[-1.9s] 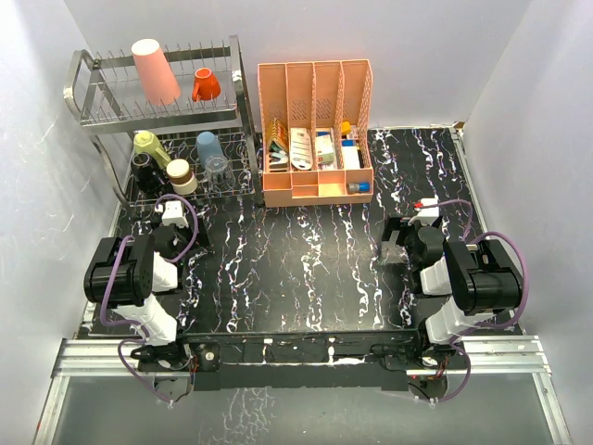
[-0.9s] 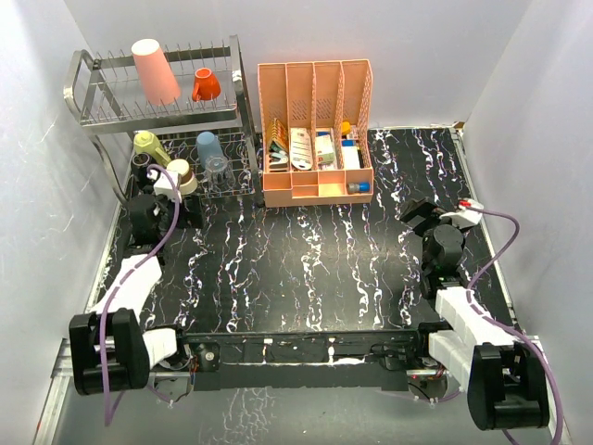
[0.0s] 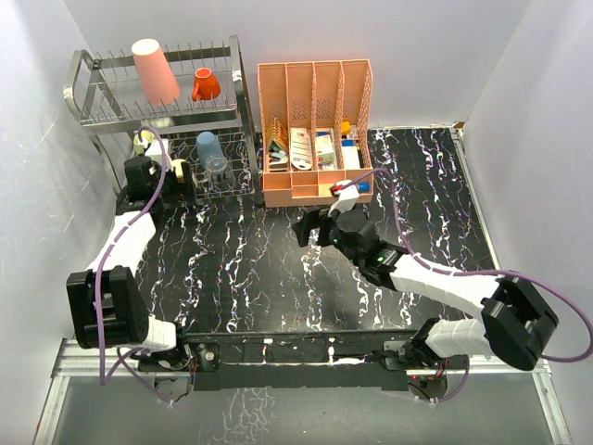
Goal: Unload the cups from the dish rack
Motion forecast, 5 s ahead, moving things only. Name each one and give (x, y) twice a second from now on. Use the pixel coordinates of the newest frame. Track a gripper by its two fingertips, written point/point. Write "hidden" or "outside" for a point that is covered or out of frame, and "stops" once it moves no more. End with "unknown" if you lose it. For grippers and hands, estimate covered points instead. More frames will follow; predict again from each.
black mug: hidden hidden hidden (147, 173) (147, 173) (147, 173) (147, 173) (147, 173) (150, 177) (153, 179) (158, 179)
robot's left gripper: (165, 186)/(194, 185) (170, 179)/(197, 180) (163, 179)/(191, 181) (135, 188)/(164, 186) (143, 193)/(167, 187) (148, 193)/(168, 186) (153, 189)/(167, 183) (160, 188)/(165, 186) (158, 193)/(162, 191) (152, 184)/(157, 183) (155, 183)/(160, 182)
robot's right gripper: (294, 224)/(323, 218) (281, 229)/(311, 220) (280, 226)/(311, 218) (276, 231)/(305, 220) (273, 235)/(300, 224) (272, 239)/(296, 228) (269, 241)/(291, 230) (270, 243)/(287, 233) (270, 244)/(285, 236) (273, 244)/(285, 237) (274, 240)/(286, 233)

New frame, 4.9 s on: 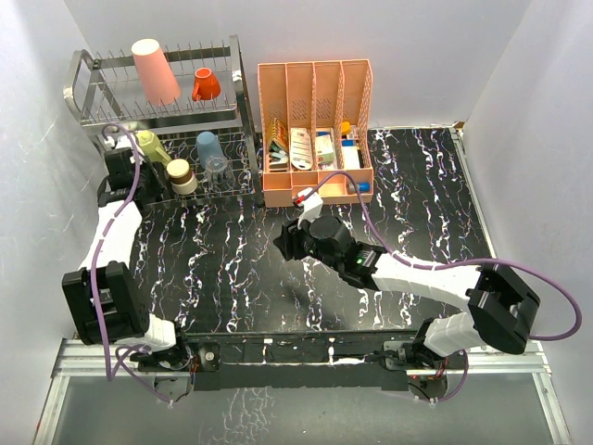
black mug: (156, 180) (169, 177) (193, 184) (209, 197) (214, 203) (220, 218) (231, 225) (285, 242) (299, 228) (291, 225) (289, 224)
robot's left gripper: (155, 185)/(159, 183) (159, 176)/(164, 174) (184, 183)/(187, 181) (199, 194)/(202, 191) (202, 197)/(204, 194) (207, 209)/(209, 206) (208, 219)/(219, 205) (183, 186)/(209, 183) (167, 184)/(197, 186) (164, 183)/(194, 185) (160, 184)/(191, 183)
robot's right gripper: (274, 240)/(286, 234) (275, 237)/(287, 231) (254, 245)/(275, 228) (227, 232)/(251, 210) (217, 230)/(238, 207) (219, 223)/(233, 208) (236, 218)/(238, 215) (296, 232)/(299, 229) (312, 219)/(315, 218) (303, 221)/(306, 219) (300, 220)/(302, 218)

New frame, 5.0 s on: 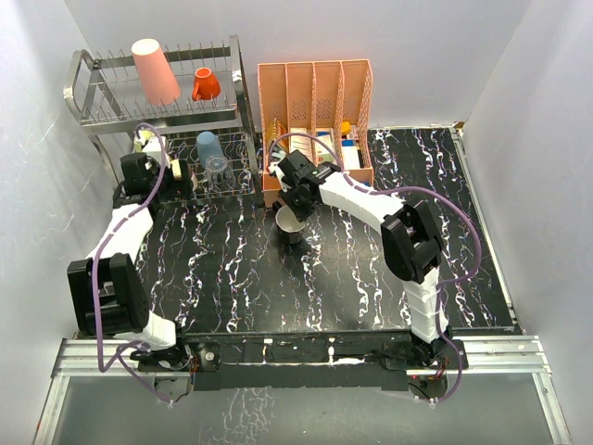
cream and brown metal cup: (182, 177) (182, 177) (182, 177) (184, 175) (183, 174) (194, 179) (209, 179) (220, 181) (227, 191) (254, 202) (297, 215)
robot's left gripper: (161, 184)/(192, 184) (163, 179)/(192, 178) (170, 177)/(194, 176) (174, 175)/(197, 173) (175, 179)/(196, 178) (177, 174)/(199, 175) (206, 170)/(219, 176) (222, 173)/(229, 182) (230, 181)/(236, 193) (227, 193)/(241, 213) (206, 202)/(229, 220)
robot's right gripper: (299, 220)/(302, 218) (288, 211)/(304, 199) (298, 199)/(323, 187) (297, 217)/(321, 206) (293, 220)/(315, 210) (283, 217)/(307, 208) (264, 208)/(279, 215) (250, 180)/(250, 198) (228, 180)/(224, 188) (253, 182)/(252, 184) (320, 196)/(322, 197)

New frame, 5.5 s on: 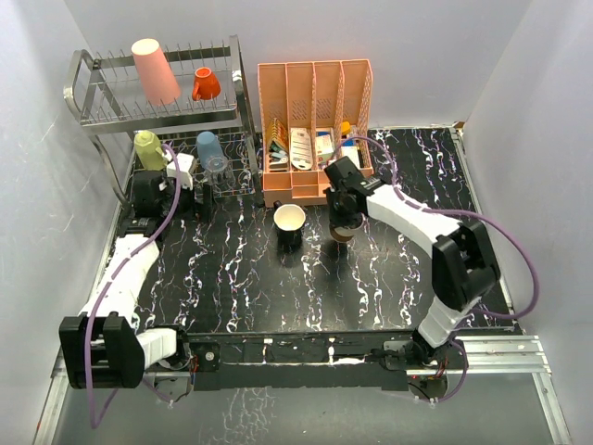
clear glass: (219, 173) (219, 173) (219, 173) (219, 173) (219, 173) (216, 172) (219, 172) (226, 173) (235, 174) (239, 181) (239, 186)
robot's left gripper: (187, 198)/(217, 205) (190, 186)/(219, 186) (194, 171)/(222, 172) (201, 167)/(228, 169) (210, 163)/(231, 166) (209, 169)/(230, 170) (202, 167)/(224, 171) (220, 166)/(237, 177) (229, 163)/(240, 169) (232, 166)/(240, 173) (232, 175)/(239, 184)
robot's right gripper: (330, 227)/(334, 227) (322, 230)/(328, 228) (315, 219)/(326, 216) (320, 201)/(339, 198) (319, 212)/(336, 210) (317, 208)/(334, 207) (305, 203)/(329, 204) (282, 188)/(302, 199) (263, 165)/(268, 184) (234, 165)/(233, 178) (239, 157)/(233, 169)

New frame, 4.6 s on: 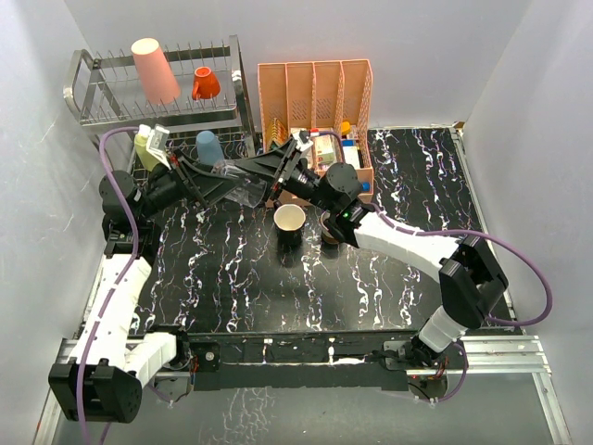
clear glass: (240, 184) (239, 186) (287, 176) (349, 194) (375, 210) (375, 225) (367, 218) stops
robot's left gripper: (232, 171)/(240, 178) (232, 175)/(238, 185) (226, 187)/(242, 196) (202, 194)/(230, 200) (181, 190)/(212, 191) (159, 190)/(190, 187) (165, 177)/(194, 175) (170, 178)/(198, 177) (171, 181)/(199, 177) (183, 159)/(212, 157) (186, 153)/(214, 152)
robot's right gripper: (235, 162)/(232, 174) (237, 162)/(234, 169) (280, 162)/(279, 165) (347, 177)/(350, 179) (365, 208)/(369, 208) (363, 221)/(367, 221) (353, 215)/(357, 216) (350, 212)/(355, 212) (349, 218)/(366, 217) (348, 187)/(378, 190) (347, 182)/(379, 189)

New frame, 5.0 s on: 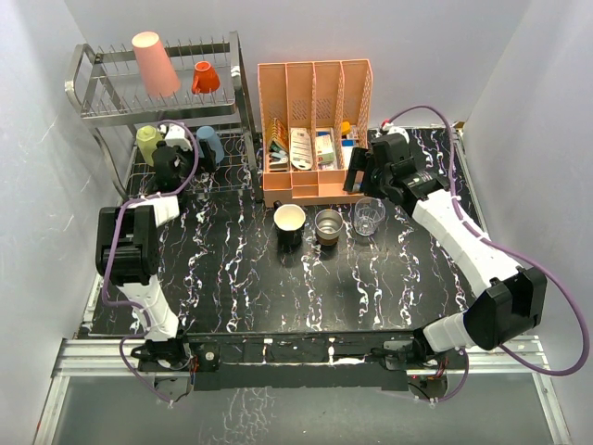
blue cup: (210, 146) (210, 146) (210, 146) (207, 149) (197, 157) (201, 169) (224, 168) (241, 168) (247, 170) (244, 174) (291, 165)
robot's left gripper: (186, 153)/(214, 152) (192, 153)/(219, 151) (197, 142)/(222, 141) (203, 144)/(222, 145) (193, 153)/(214, 152) (196, 174)/(217, 174) (240, 160)/(255, 174) (251, 154)/(263, 175) (257, 152)/(267, 176) (259, 155)/(267, 182) (246, 164)/(266, 194)
robot's right gripper: (346, 183)/(378, 190) (338, 183)/(368, 190) (331, 184)/(359, 190) (327, 186)/(351, 190) (321, 188)/(344, 191) (320, 187)/(343, 191) (266, 168)/(279, 182) (265, 160)/(261, 181) (260, 159)/(243, 174) (256, 163)/(253, 165) (291, 154)/(291, 156)

